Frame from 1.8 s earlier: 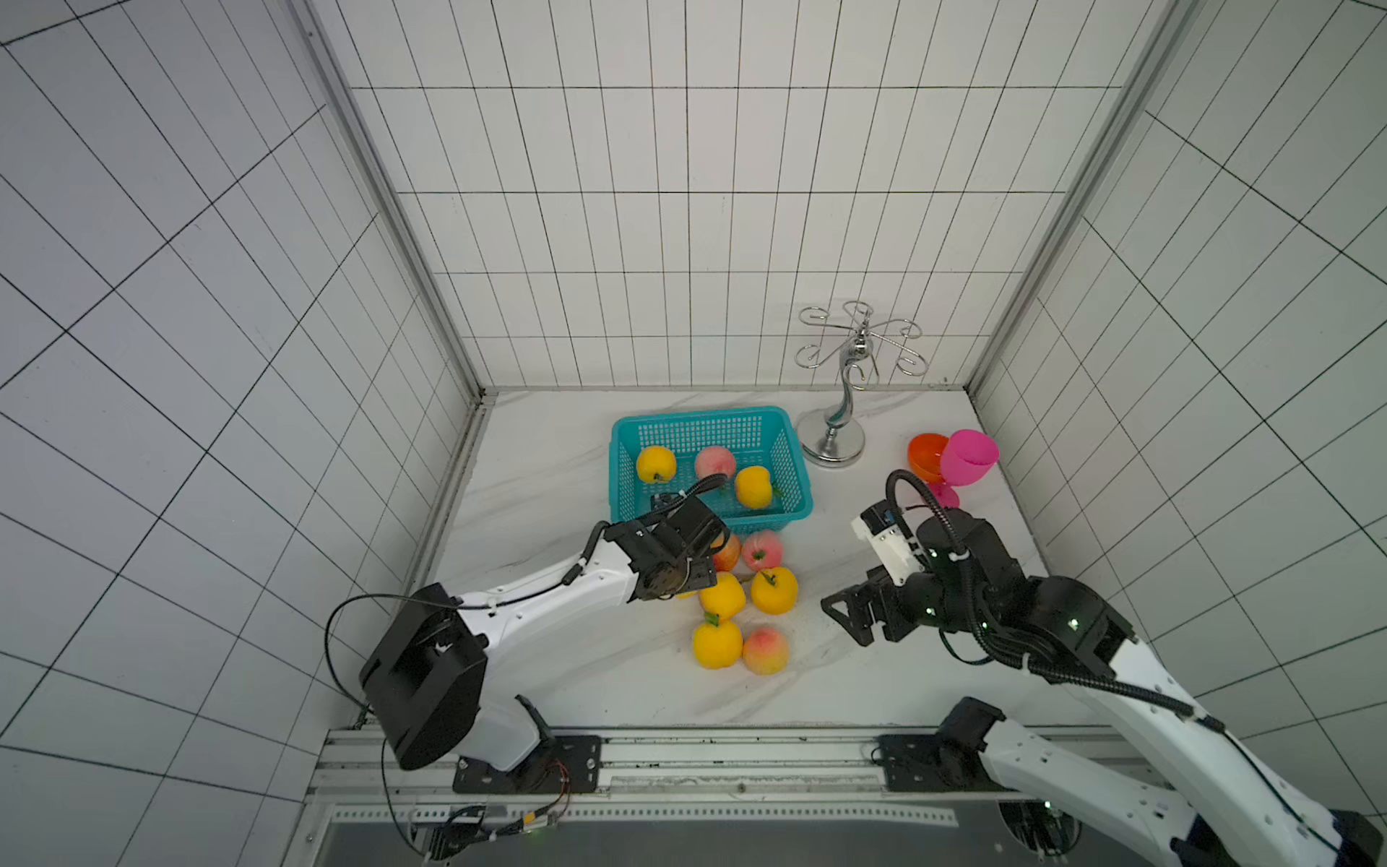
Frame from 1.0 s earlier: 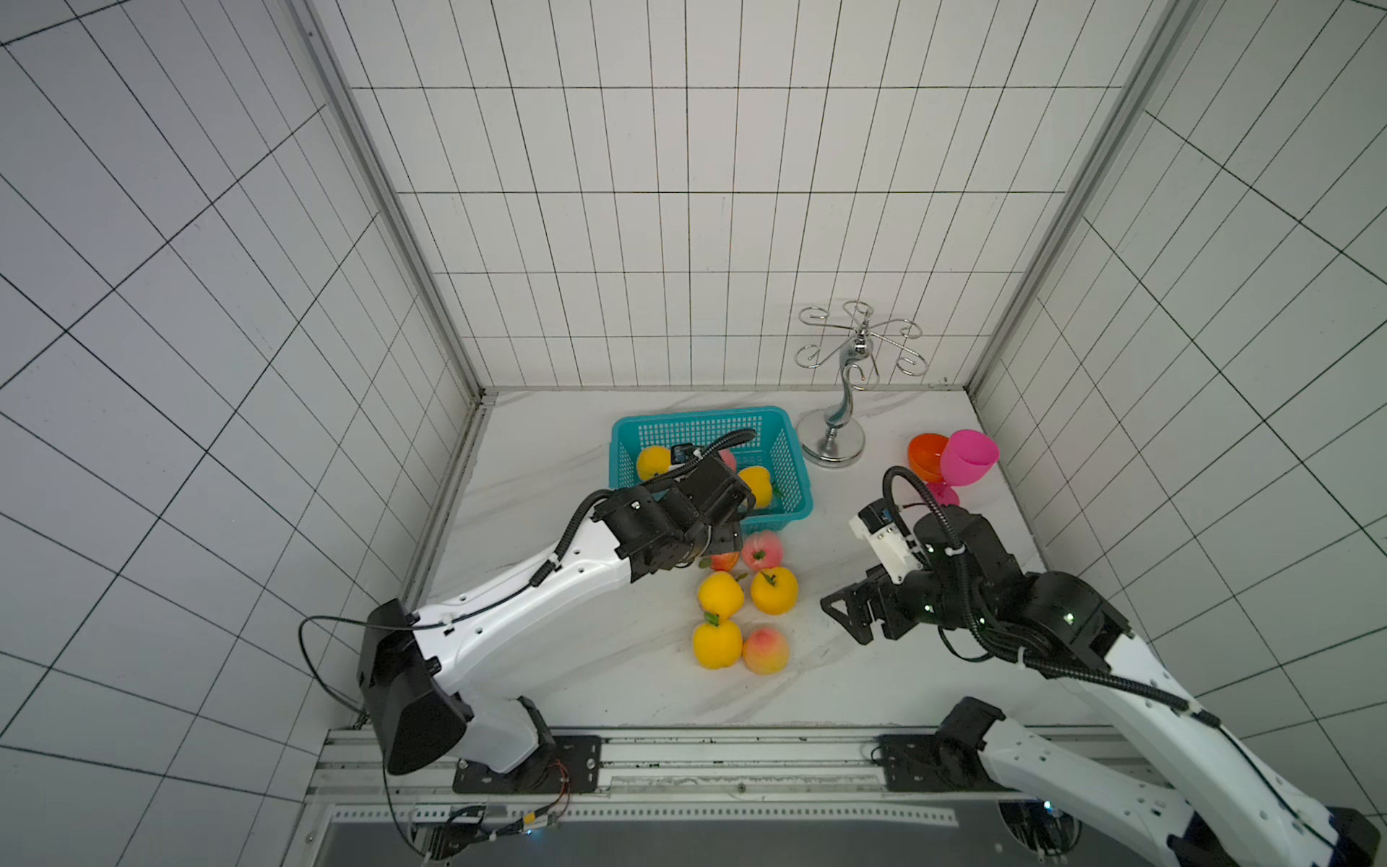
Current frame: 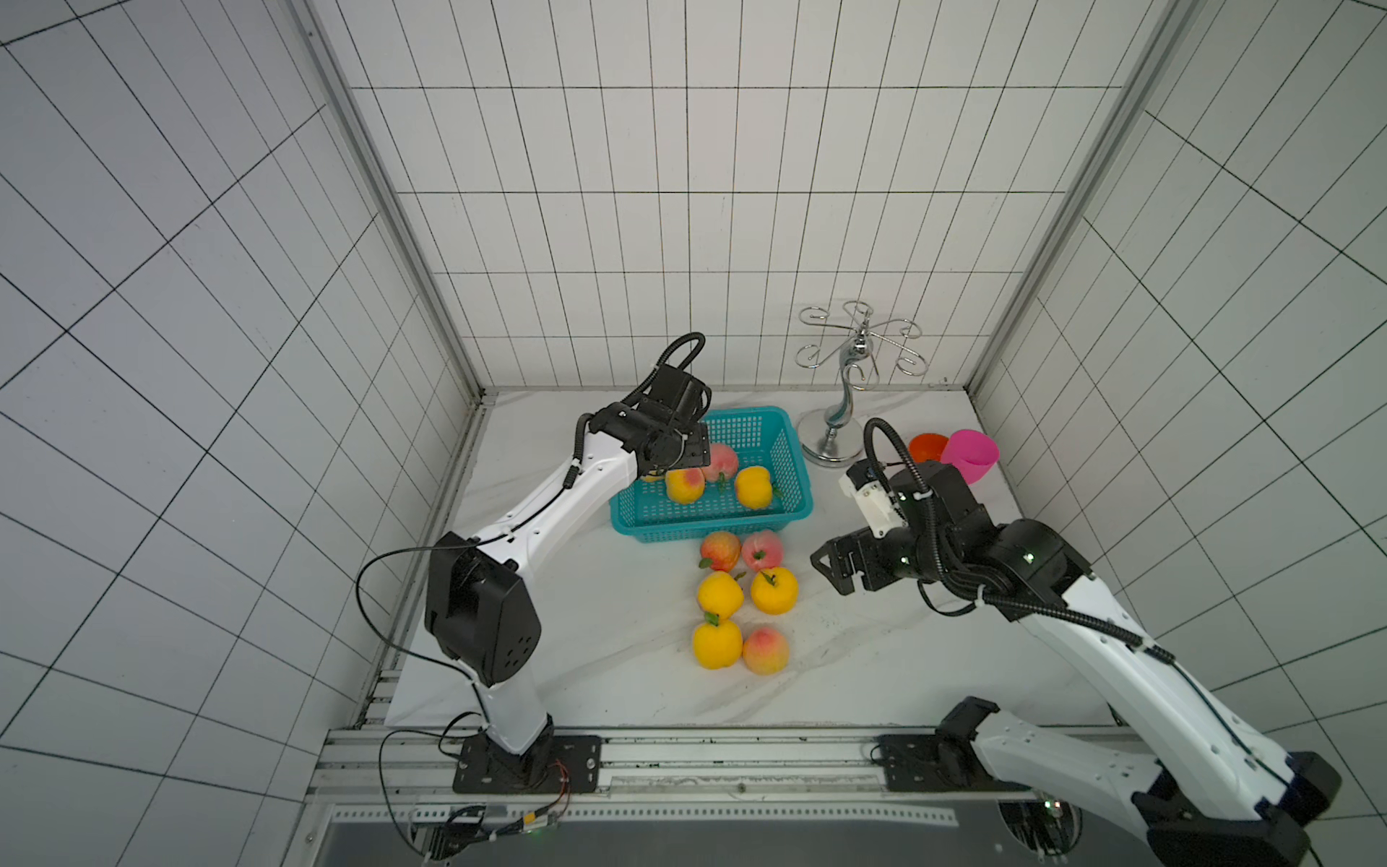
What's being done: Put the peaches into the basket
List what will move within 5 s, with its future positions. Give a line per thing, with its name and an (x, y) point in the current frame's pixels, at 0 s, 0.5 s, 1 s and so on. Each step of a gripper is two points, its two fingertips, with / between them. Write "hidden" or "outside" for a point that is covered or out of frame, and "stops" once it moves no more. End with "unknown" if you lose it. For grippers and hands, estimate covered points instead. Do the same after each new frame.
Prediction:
left gripper: (661, 470)/(707, 464) (670, 496)/(715, 490) (691, 566)/(724, 555) (683, 607)/(698, 585) (674, 642)/(690, 615) (665, 662)/(684, 632) (657, 670)/(679, 637) (660, 669)/(680, 636) (663, 668)/(680, 635) (668, 663)/(687, 633) (672, 661)/(691, 626)
right gripper: (811, 557)/(843, 594) (817, 561)/(850, 598) (824, 587)/(858, 622) (798, 624)/(826, 655) (758, 626)/(773, 665) (741, 628)/(747, 670) (742, 631)/(747, 672) (747, 632)/(753, 672) (752, 633)/(759, 672) (765, 631)/(774, 670) (767, 596)/(776, 633)

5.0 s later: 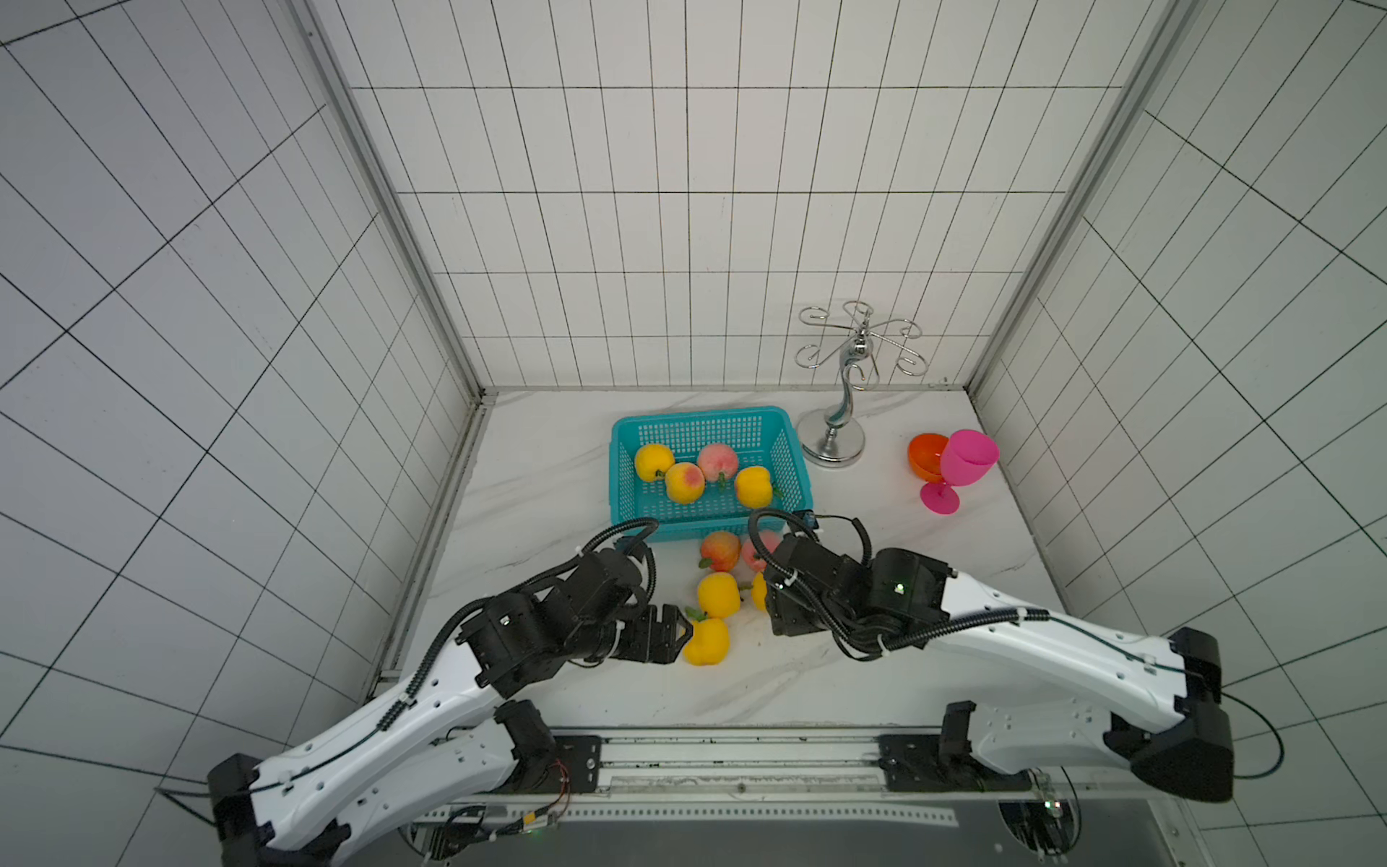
pink and yellow peach: hidden hidden hidden (750, 479) (733, 474) (721, 479) (715, 481) (713, 481) (717, 493) (723, 508) (724, 512)
left gripper: (672, 661)/(691, 626) (674, 644)/(696, 609) (678, 626)/(702, 585) (684, 583)/(702, 547) (687, 559)/(702, 526) (684, 550)/(697, 519) (679, 550)/(692, 521) (678, 551)/(691, 522) (675, 557)/(688, 529) (671, 566)/(684, 538) (668, 618)/(686, 588)
right gripper: (767, 596)/(776, 633) (778, 538)/(787, 574) (752, 501)/(761, 535) (734, 466)/(741, 499) (713, 453)/(718, 483) (703, 456)/(708, 488) (697, 456)/(703, 488) (696, 455)/(701, 488) (698, 449)/(702, 481) (701, 440)/(706, 472) (704, 483)/(715, 517)

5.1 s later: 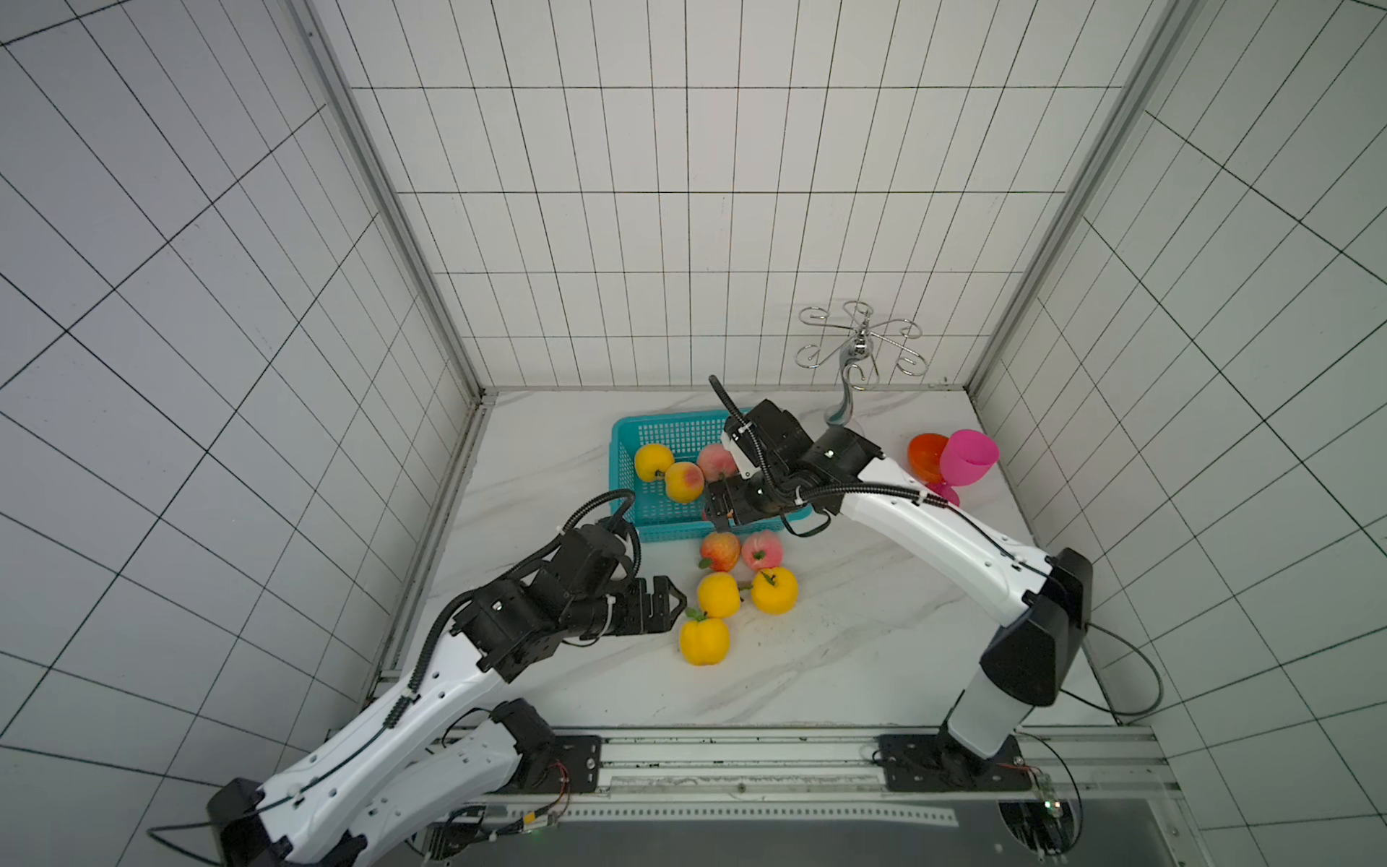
yellow peach with leaf: (704, 639) (704, 639) (704, 639) (704, 639) (704, 639) (704, 637) (699, 614) (682, 552) (659, 492) (655, 468) (652, 477)
left gripper: (668, 631)/(687, 600) (689, 657)/(704, 629) (688, 654)/(725, 640) (684, 651)/(736, 644) (678, 648)/(734, 644) (678, 646)/(730, 643) (674, 625)/(725, 621) (659, 565)/(707, 560) (637, 503)/(683, 496) (633, 473)/(678, 466) (628, 479)/(676, 475)
right gripper: (704, 494)/(717, 529) (756, 557)/(776, 596) (792, 601)/(823, 640) (803, 631)/(847, 670) (795, 652)/(850, 687) (795, 649)/(851, 686) (793, 643)/(847, 680) (785, 622)/(835, 660) (765, 594)/(811, 631) (750, 570)/(793, 603) (752, 551)/(793, 581)

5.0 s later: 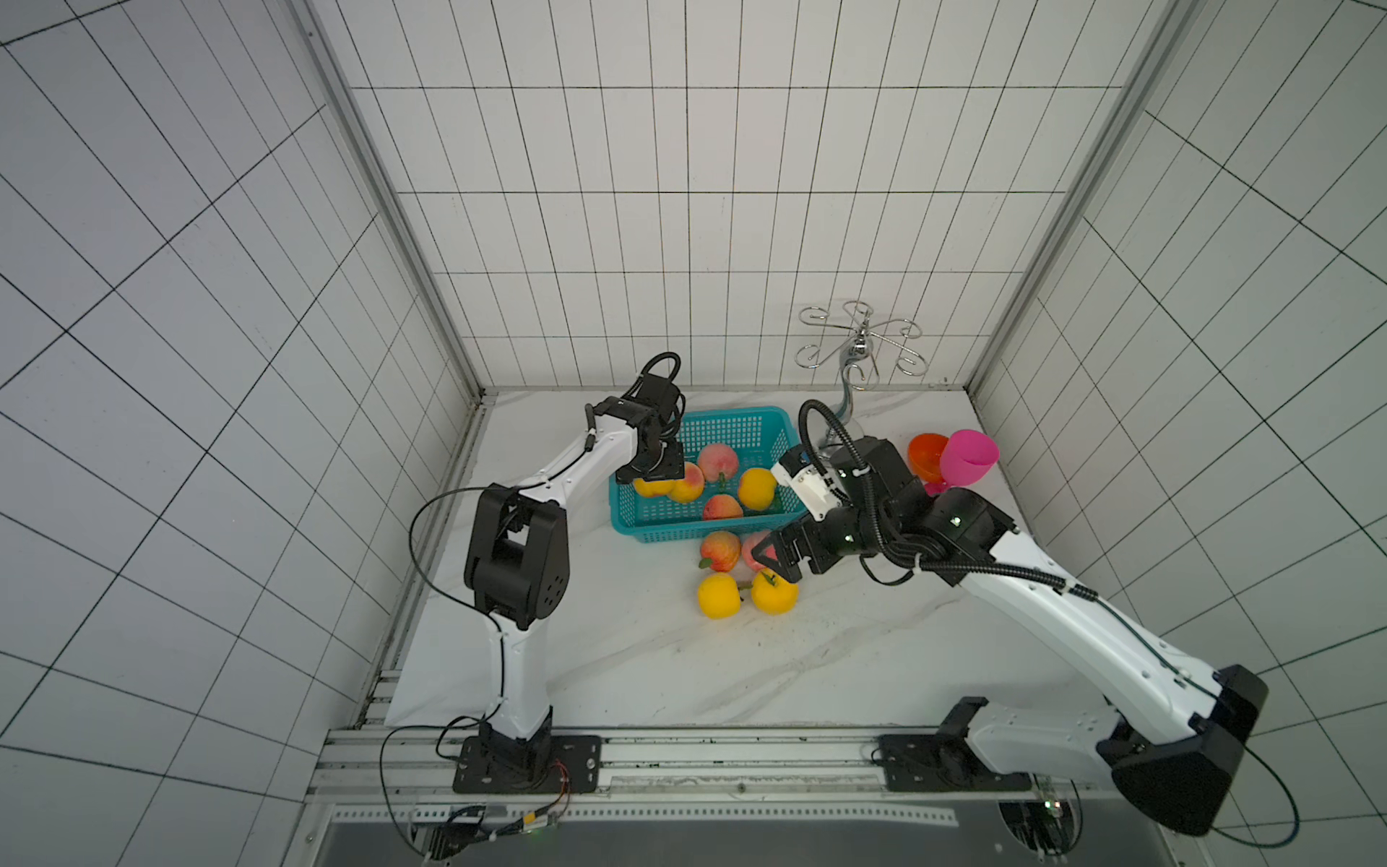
yellow peach with leaf: (652, 477) (649, 480) (649, 490) (651, 505) hidden hidden hidden (652, 512) stops
left gripper: (628, 479)/(676, 475) (627, 481)/(675, 476) (624, 481)/(677, 477) (621, 477)/(677, 473) (635, 502)/(683, 494) (659, 547)/(695, 532) (684, 591)/(706, 571) (698, 624)/(713, 598) (693, 611)/(709, 585) stops
right gripper: (752, 551)/(793, 581) (755, 547)/(796, 576) (756, 546)/(798, 574) (756, 546)/(798, 574) (762, 550)/(799, 579) (772, 556)/(803, 587) (782, 562)/(806, 595) (756, 566)/(774, 598) (748, 570)/(759, 603) stops

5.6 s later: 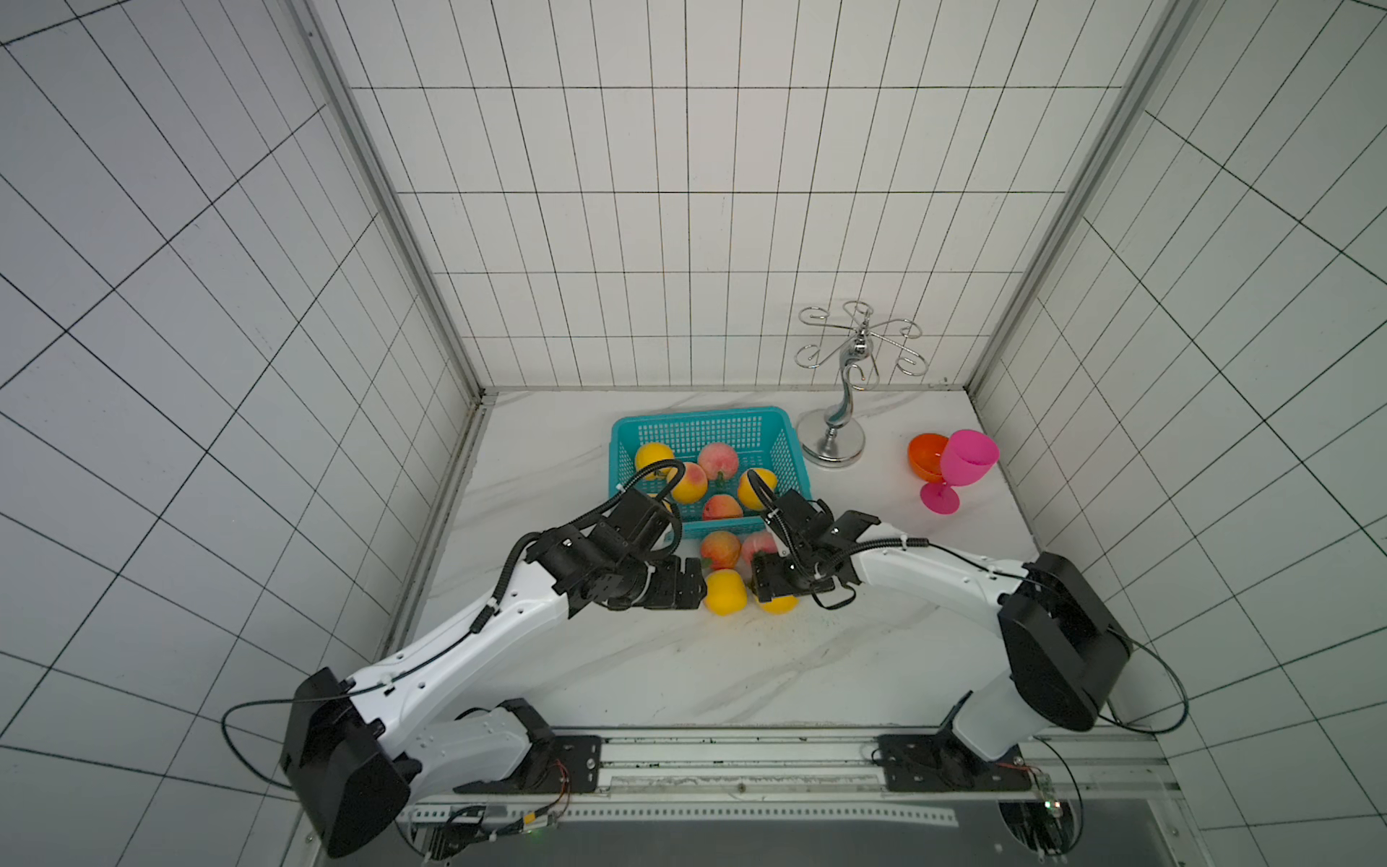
yellow peach with stem: (778, 590) (782, 586) (785, 592) (788, 606) (791, 609) (793, 611) hidden hidden hidden hidden (754, 449)
left gripper: (691, 607)/(707, 581) (690, 609)/(706, 583) (688, 612)/(703, 586) (687, 613)/(702, 587) (687, 613)/(702, 587) (687, 613)/(702, 587) (686, 612)/(702, 586) (682, 601)/(700, 575) (680, 565)/(697, 537) (677, 533)/(691, 504) (671, 512)/(684, 483)
right gripper: (752, 568)/(761, 603) (758, 565)/(769, 598) (761, 571)/(773, 606) (761, 585)/(772, 620) (763, 591)/(774, 624) (765, 596)/(776, 629) (771, 583)/(782, 617) (757, 530)/(769, 563) (736, 474)/(747, 506) (730, 448)/(738, 479) (730, 432)/(737, 461)

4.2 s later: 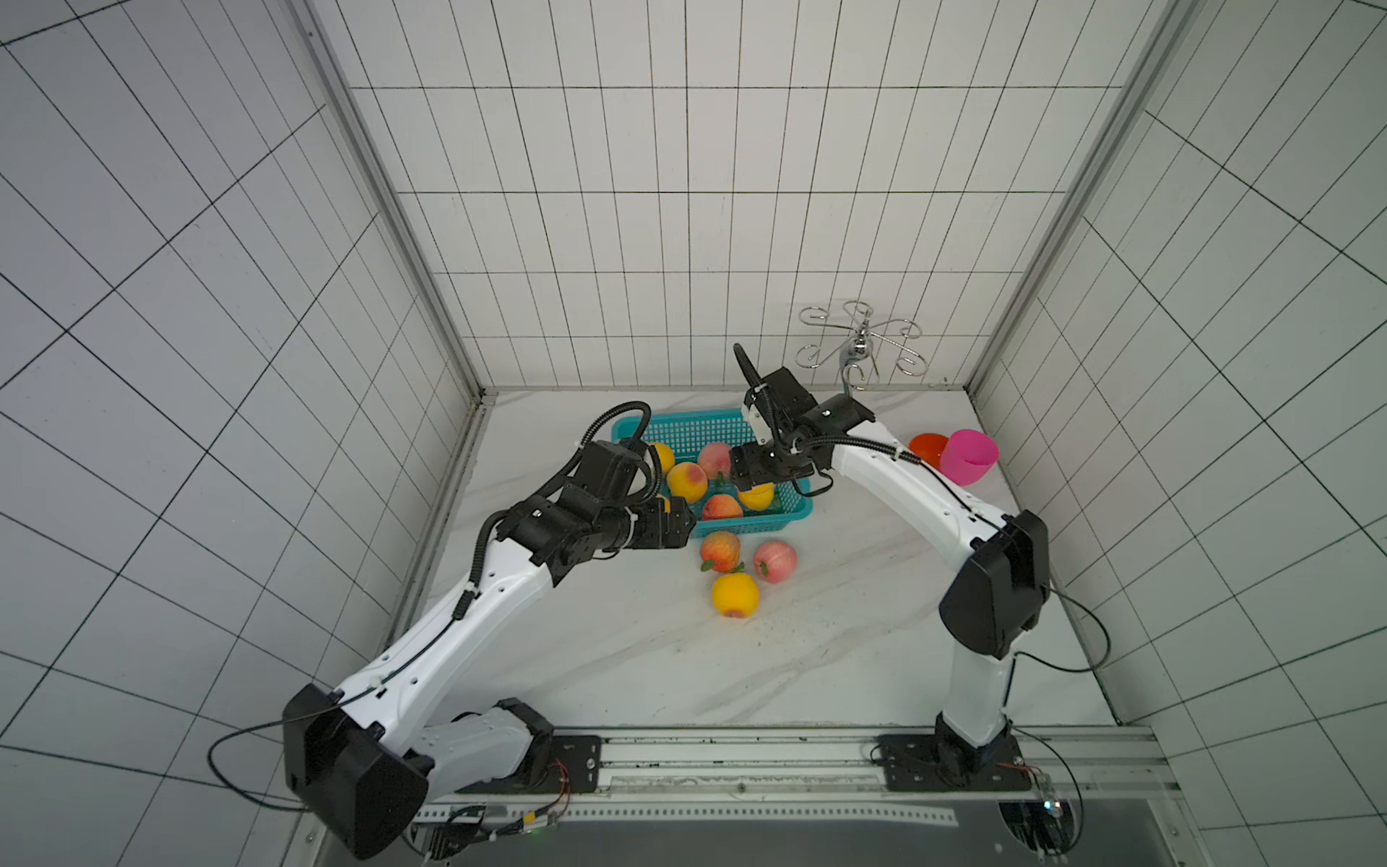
left gripper: (680, 546)/(696, 516) (674, 525)/(688, 495) (669, 507)/(682, 479) (666, 505)/(679, 479) (665, 505)/(678, 479) (665, 517)/(679, 490) (664, 546)/(681, 519) (663, 575)/(682, 547) (679, 585)/(704, 564) (699, 591)/(731, 577) (710, 596)/(751, 587)
right gripper: (730, 457)/(739, 490) (730, 442)/(738, 472) (730, 429)/(737, 457) (729, 428)/(736, 456) (727, 428)/(735, 457) (730, 437)/(739, 468) (739, 461)/(750, 495) (748, 485)/(761, 521) (765, 524)/(787, 561) (784, 568)/(816, 603) (799, 594)/(837, 629)

